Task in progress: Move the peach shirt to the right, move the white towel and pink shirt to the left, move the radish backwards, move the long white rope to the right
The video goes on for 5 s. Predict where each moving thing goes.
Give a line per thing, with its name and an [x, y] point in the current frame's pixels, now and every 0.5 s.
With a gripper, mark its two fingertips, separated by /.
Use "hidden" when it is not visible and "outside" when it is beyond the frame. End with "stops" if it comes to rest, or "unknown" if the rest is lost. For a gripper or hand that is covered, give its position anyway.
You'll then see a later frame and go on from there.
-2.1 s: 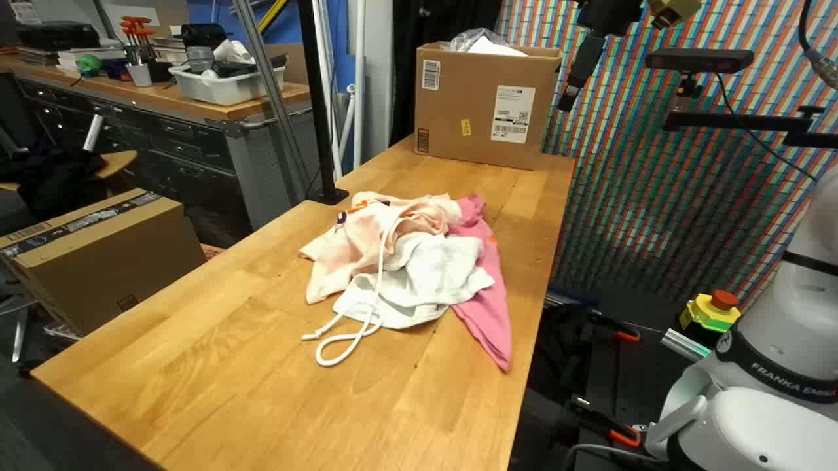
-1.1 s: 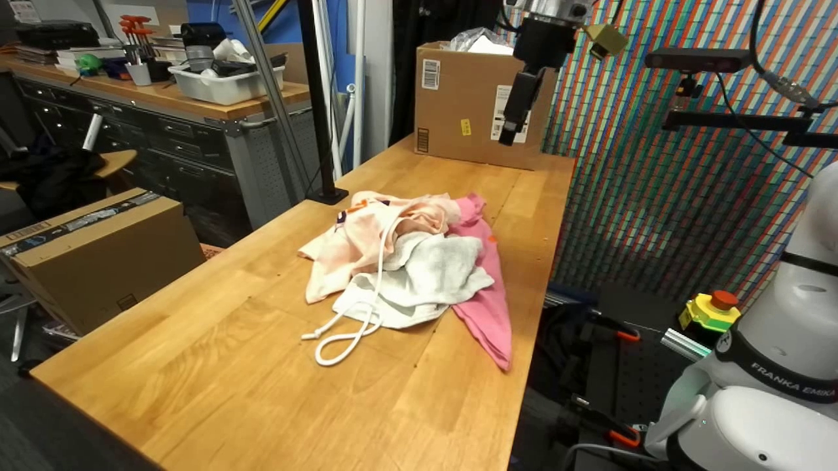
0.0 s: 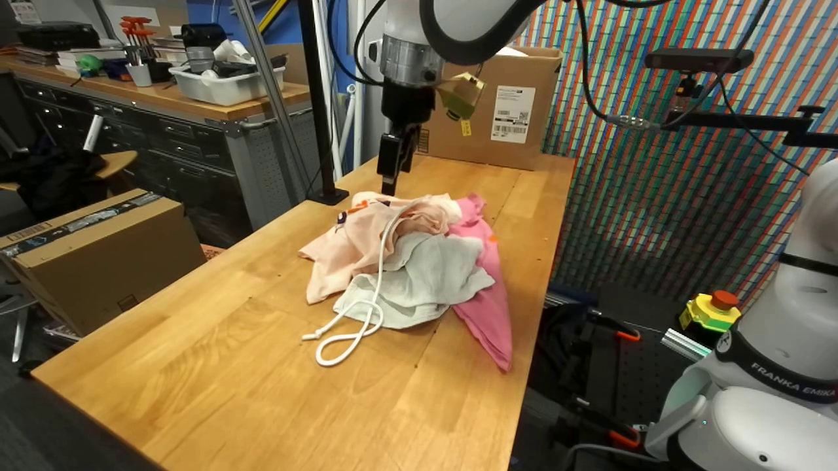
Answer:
peach shirt: [372, 238] [372, 238] [372, 238] [372, 238] [371, 229] [366, 202] [364, 144] [378, 82] [402, 48] [412, 29] [422, 13]
long thin white rope: [361, 301] [361, 301] [361, 301] [361, 300] [360, 288] [370, 262] [372, 223] [391, 175] [413, 135] [423, 123] [422, 113]
gripper: [403, 170]/[390, 193] [384, 196]/[374, 223] [375, 206]/[367, 235] [372, 215]/[368, 234] [370, 213]/[370, 215] [360, 154]/[360, 156] [366, 71]/[365, 73] outside outside outside outside

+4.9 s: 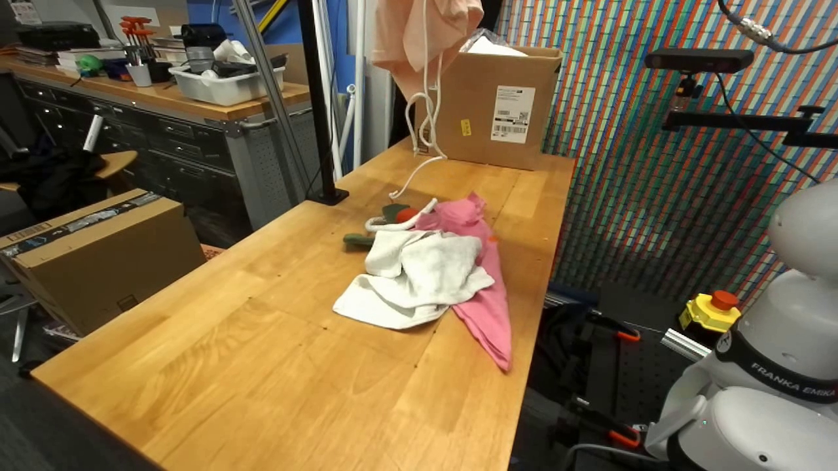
peach shirt: [422, 14] [424, 20] [441, 61] [474, 85] [501, 106] [491, 133] [483, 161] stops
long thin white rope: [423, 115] [421, 117] [432, 146] [450, 161] [461, 170] [459, 183] [454, 190] stops
gripper: outside outside outside [484, 6]/[482, 7] [507, 34]/[504, 35] [511, 36]/[492, 47] [510, 37]/[478, 55] [475, 70]/[446, 90] [455, 126]/[433, 147] [444, 176]/[433, 199] [442, 204]/[443, 227]

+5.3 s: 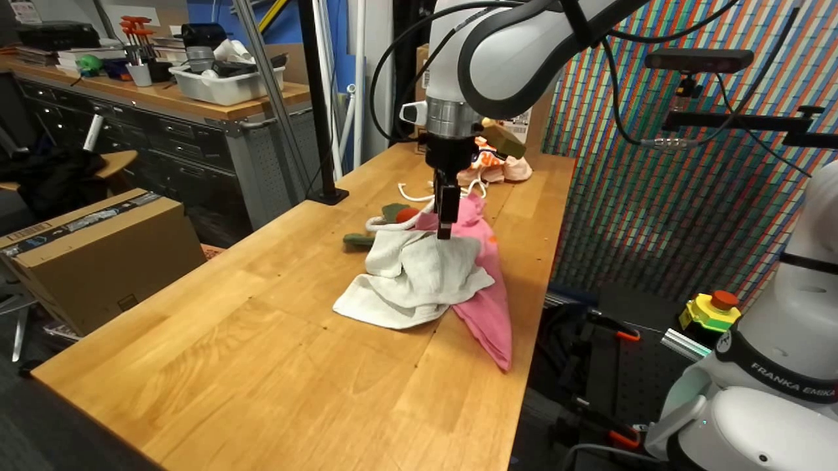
white towel: [416, 279] [416, 279] [416, 279] [413, 279] [410, 279] [401, 260] [391, 241] [357, 245] [269, 280] [241, 307] [222, 332]
gripper: [439, 212]/[444, 236] [434, 230]/[442, 256] [432, 245]/[440, 267] [432, 256]/[434, 262] [426, 255]/[427, 257] [417, 242]/[418, 245] [399, 209]/[400, 212] [365, 217]/[366, 220] [277, 253]/[277, 257] [211, 256]/[210, 260] [196, 232]/[186, 247]

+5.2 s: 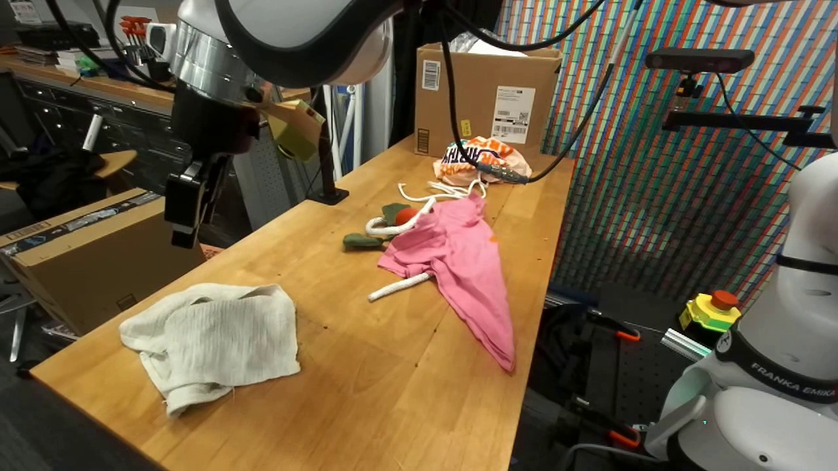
gripper: [201, 221]/[186, 244] [256, 201]/[239, 233] [323, 211]/[307, 239] [389, 210]/[376, 236] [446, 209]/[437, 233] [472, 216]/[465, 239] [485, 233]/[478, 254] [486, 242]/[485, 264] [481, 251]/[489, 273] [476, 255]/[485, 279] [473, 255]/[483, 279]

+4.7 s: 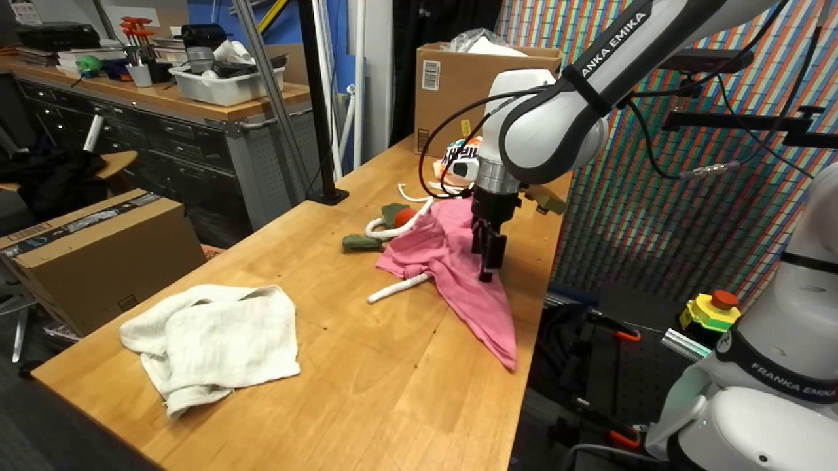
pink shirt: [460, 267] [456, 267] [453, 263] [450, 245] [445, 213] [437, 159] [437, 140] [444, 185] [440, 274] [439, 335] [440, 378]
gripper: [475, 255]/[484, 279] [471, 258]/[479, 278] [470, 265]/[473, 271] [464, 247]/[465, 250] [458, 180]/[459, 182] [457, 116]/[458, 118] [459, 94]/[460, 96] [466, 132]/[468, 135] [464, 220]/[468, 223] [442, 292]/[445, 295] [452, 332]/[455, 336]

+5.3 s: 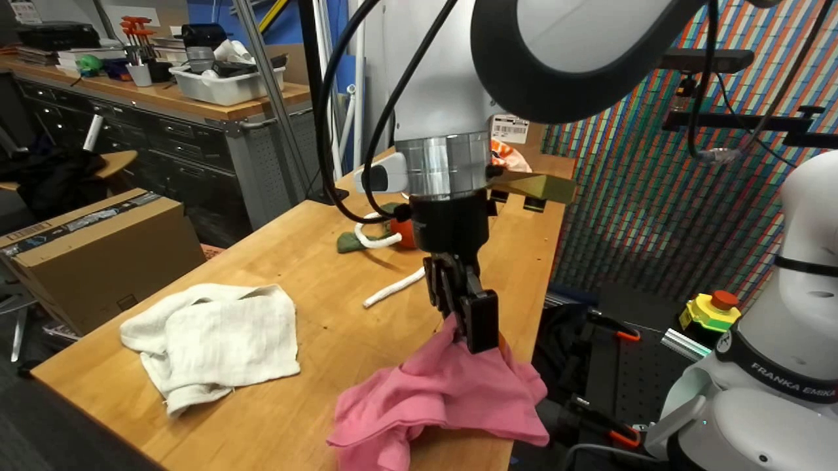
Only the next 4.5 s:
gripper: [460, 344]/[464, 348] [449, 327]/[470, 353] [421, 280]/[445, 316] [389, 220]/[399, 254] [394, 203]/[396, 236] [405, 209]/[404, 241] [410, 207]/[406, 238] [415, 200]/[408, 229] [415, 201]/[407, 230] [411, 210]/[406, 225]

